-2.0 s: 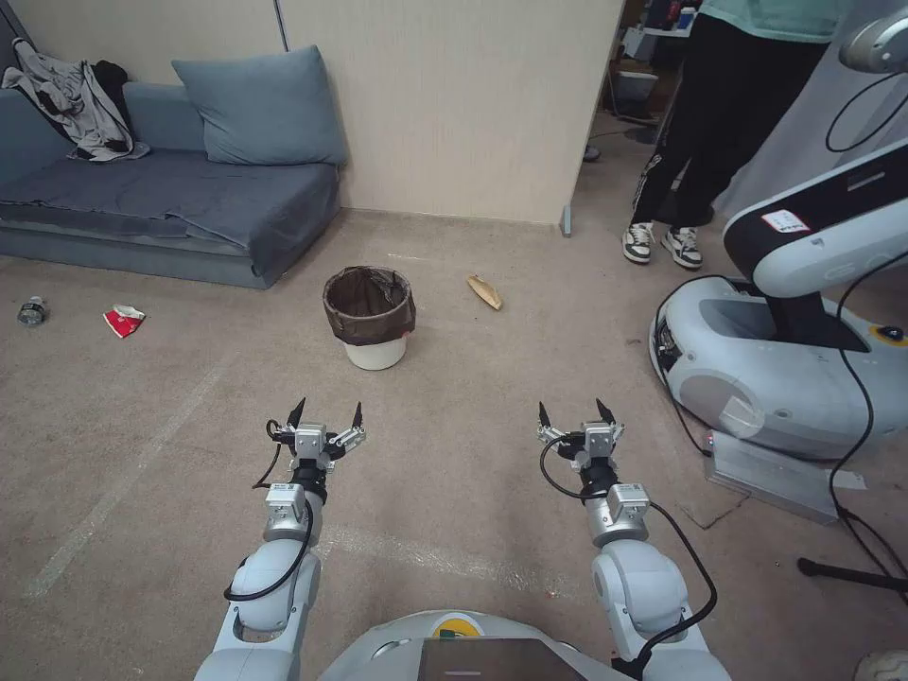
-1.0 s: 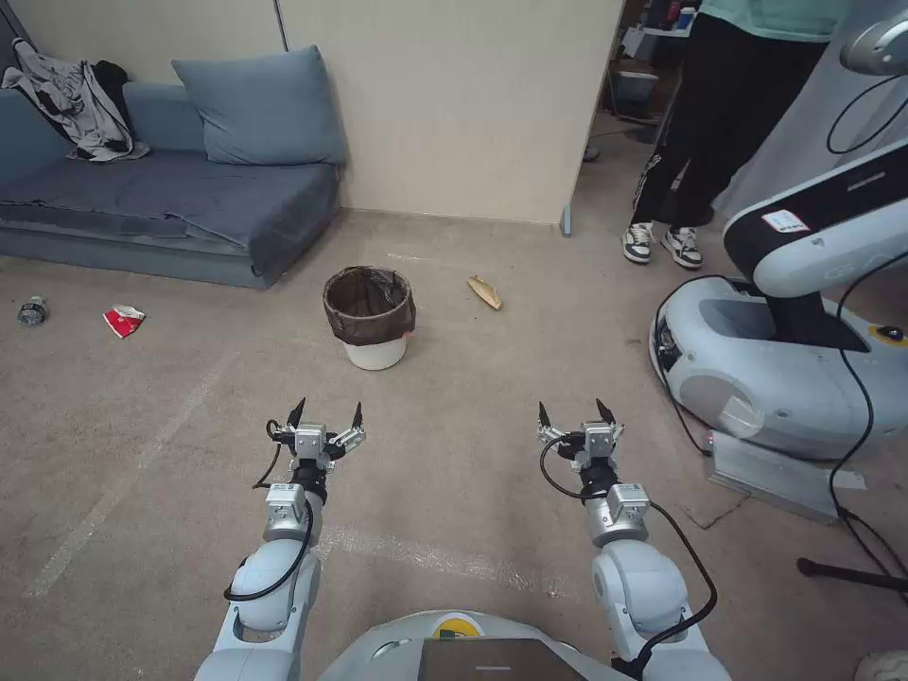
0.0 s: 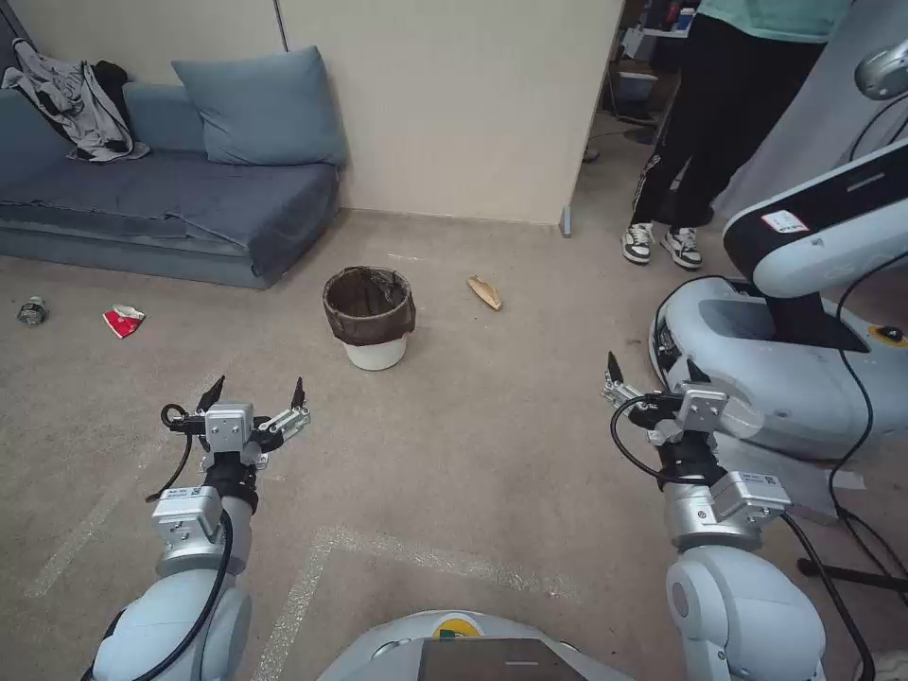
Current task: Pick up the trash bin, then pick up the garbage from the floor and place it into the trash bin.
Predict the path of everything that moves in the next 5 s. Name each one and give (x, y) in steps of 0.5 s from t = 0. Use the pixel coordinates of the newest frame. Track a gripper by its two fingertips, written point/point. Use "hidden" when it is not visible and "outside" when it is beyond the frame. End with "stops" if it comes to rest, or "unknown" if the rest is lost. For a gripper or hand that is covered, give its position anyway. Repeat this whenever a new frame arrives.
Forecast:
white trash bin with dark liner: (370, 316) (370, 316) (370, 319) (366, 337) (359, 374) (352, 411) (346, 439) (342, 456) stops
tan paper wrapper: (485, 292) (485, 292) (485, 294) (487, 307) (493, 333) (498, 359) (502, 379) (503, 389) stops
crushed red and white paper cup: (123, 321) (123, 321) (122, 322) (109, 337) (80, 369) (50, 400) (29, 424) (18, 437) stops
robot's left gripper: (224, 379)/(302, 377) (232, 388)/(305, 385) (225, 385)/(301, 382) (225, 382)/(301, 380) (225, 382)/(301, 379) (225, 382)/(301, 379) (227, 381)/(303, 378) (239, 390)/(308, 386) (269, 417)/(328, 412) (263, 440)/(319, 431) (256, 455)/(313, 443)
robot's right gripper: (685, 366)/(611, 358) (655, 375)/(588, 371) (654, 376)/(587, 373) (652, 376)/(586, 374) (651, 376)/(584, 374) (651, 375)/(585, 374) (650, 374)/(584, 372) (657, 376)/(591, 372) (666, 383)/(599, 375) (659, 389)/(595, 380) (653, 392)/(590, 384)

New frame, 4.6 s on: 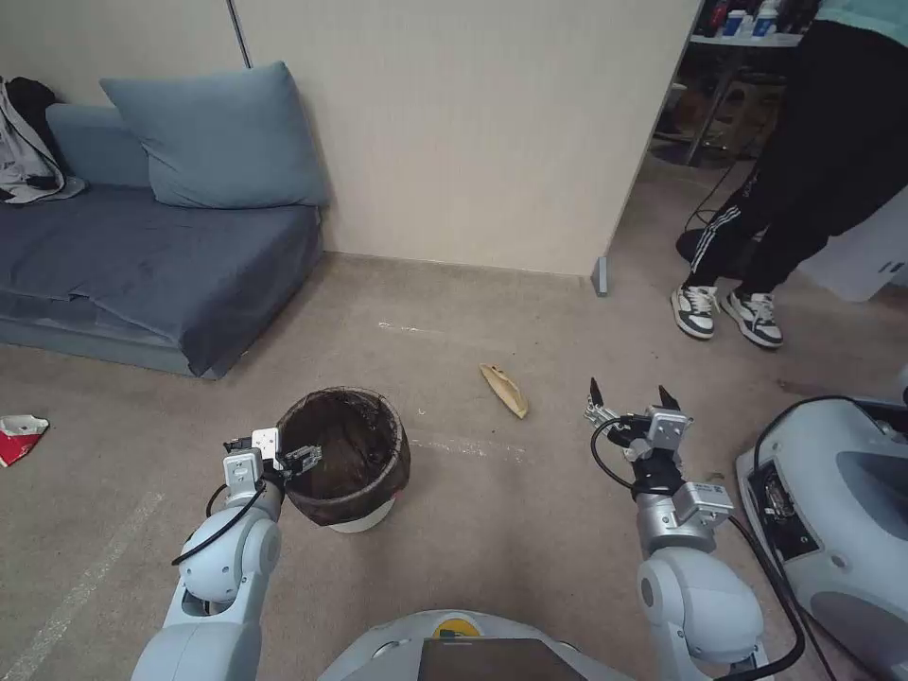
white trash bin with dark liner: (342, 458) (344, 458) (347, 457) (348, 456) (348, 447) (352, 424) (349, 416) (349, 416) (349, 416) (356, 419) (356, 420)
tan paper wrapper: (504, 390) (504, 390) (504, 390) (504, 390) (504, 390) (504, 390) (504, 392) (504, 400) (508, 419) (509, 437) (515, 460)
crushed red and white paper cup: (17, 438) (17, 438) (17, 438) (17, 438) (17, 438) (17, 438) (15, 441) (7, 451) (1, 465) hidden hidden
robot's left gripper: (260, 445)/(317, 435) (256, 456)/(311, 444) (274, 454)/(298, 449) (289, 452)/(295, 451) (296, 404)/(300, 403) (293, 386)/(297, 385) (287, 381)/(292, 380) (287, 380)/(291, 380) (289, 380)/(294, 380) stops

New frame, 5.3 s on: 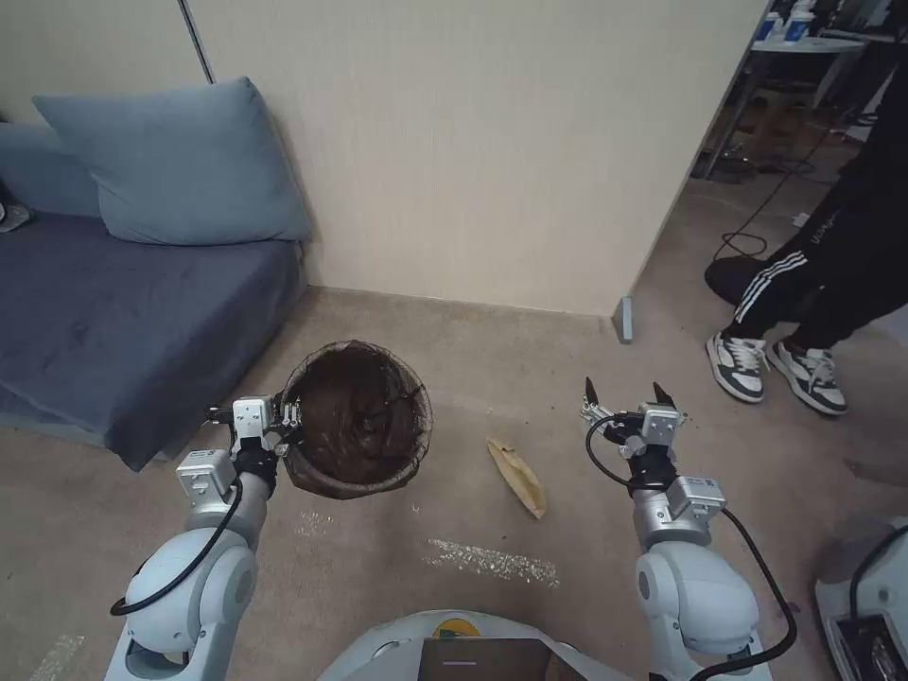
tan paper wrapper: (518, 478) (519, 484) (519, 484) (519, 484) (519, 484) (517, 483) (513, 484) (518, 461) (524, 385) (451, 352) (361, 375)
robot's left gripper: (296, 382)/(300, 382) (288, 382)/(293, 381) (282, 384)/(287, 383) (273, 382)/(278, 381) (271, 379)/(276, 379) (274, 379)/(279, 379) (280, 378)/(285, 377) (280, 379)/(285, 379) (282, 384)/(287, 384) (294, 391)/(299, 391) (300, 393)/(305, 393)
robot's right gripper: (653, 386)/(589, 380) (640, 389)/(580, 384) (595, 421)/(550, 422) (575, 462)/(536, 468) (544, 482)/(507, 491) (527, 485)/(495, 494) (519, 491)/(508, 495) (518, 483)/(518, 483) (534, 389)/(533, 389) (463, 352)/(462, 352) (363, 386)/(362, 386)

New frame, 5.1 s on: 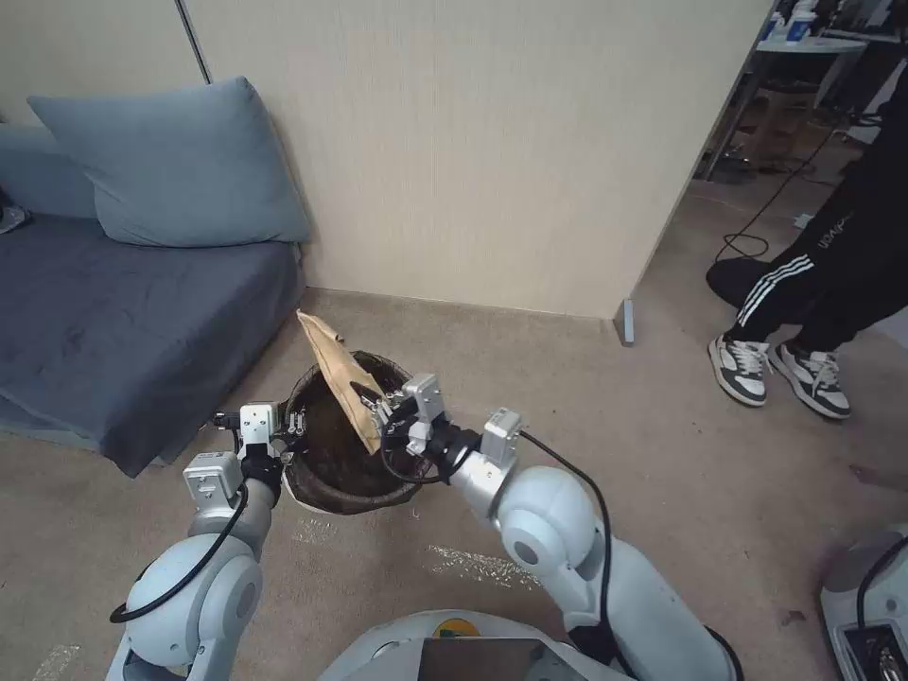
white trash bin with dark liner: (356, 433) (358, 430) (360, 429) (356, 428) (343, 428) (329, 428) stops
tan paper wrapper: (343, 382) (352, 415) (376, 451) (371, 453) (355, 450) (339, 447) (343, 450) stops
crushed red and white paper cup: hidden hidden hidden hidden hidden hidden hidden (74, 433) (160, 392) (268, 341) (352, 314)
robot's left gripper: (300, 393)/(305, 392) (301, 389)/(305, 389) (302, 388)/(306, 387) (298, 388)/(303, 388) (278, 387)/(283, 387) stops
robot's right gripper: (354, 390)/(354, 390) (352, 391)/(336, 401) (375, 373)/(330, 399) (498, 318)/(447, 332) (602, 357)/(544, 360) (624, 396)/(561, 397) (627, 394)/(564, 395) (623, 397)/(561, 397) stops

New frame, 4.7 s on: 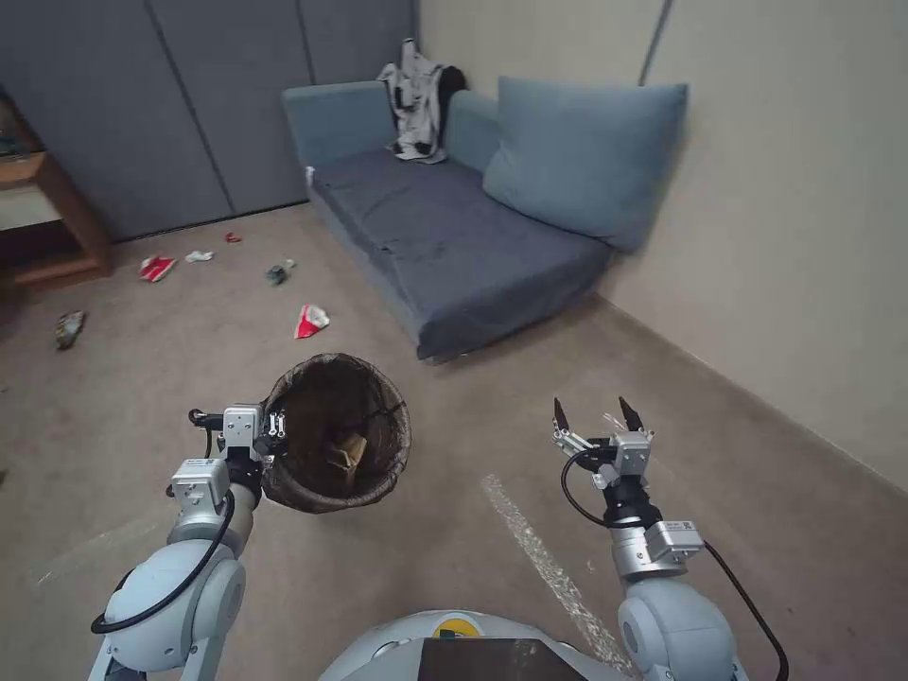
white trash bin with dark liner: (335, 433) (336, 432) (336, 430) (337, 430) (338, 430) (337, 429) (333, 428) (328, 426) (321, 425) stops
crushed red and white paper cup: (311, 321) (380, 310) (432, 303) (437, 302) (438, 318) (438, 354) (439, 390) (439, 422) (440, 441) stops
robot's left gripper: (278, 391)/(283, 391) (278, 390)/(283, 390) (279, 389)/(284, 389) (280, 389)/(285, 389) (279, 389)/(284, 389) (278, 389)/(283, 388) (278, 389)/(283, 388) (277, 388)/(282, 388) (254, 385)/(259, 385) stops
robot's right gripper: (618, 402)/(556, 402) (615, 398)/(555, 398) (615, 397)/(555, 397) (613, 400)/(554, 400) (615, 400)/(556, 400) (615, 401)/(556, 400) (614, 401)/(555, 400) (611, 395)/(551, 396) (583, 365)/(526, 371) (513, 381)/(466, 390) (466, 393)/(424, 396)

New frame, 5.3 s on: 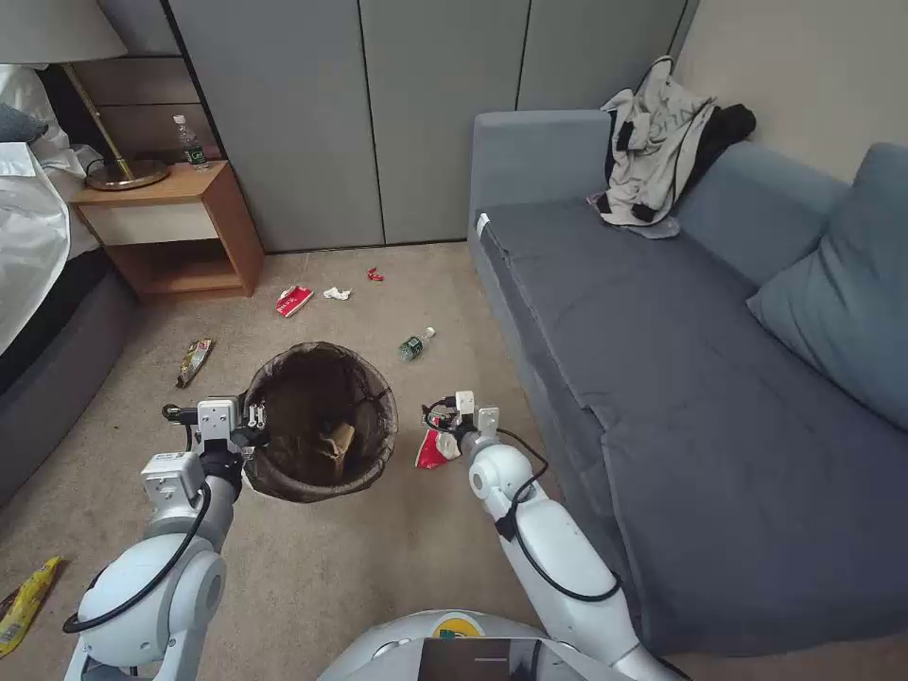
crushed red and white paper cup: (440, 441) (440, 441) (447, 441) (450, 444) (448, 441) (448, 441) (449, 441) (451, 442) (452, 445) (454, 439) (453, 376)
robot's right gripper: (460, 404)/(419, 407) (453, 418)/(414, 420) (477, 432)/(440, 434) (477, 436)/(440, 439) (472, 441)/(435, 445) (468, 436)/(431, 441) (466, 437)/(430, 443) (468, 442)/(442, 446) (457, 443)/(451, 445) (455, 440)/(455, 440) (456, 365)/(455, 365)

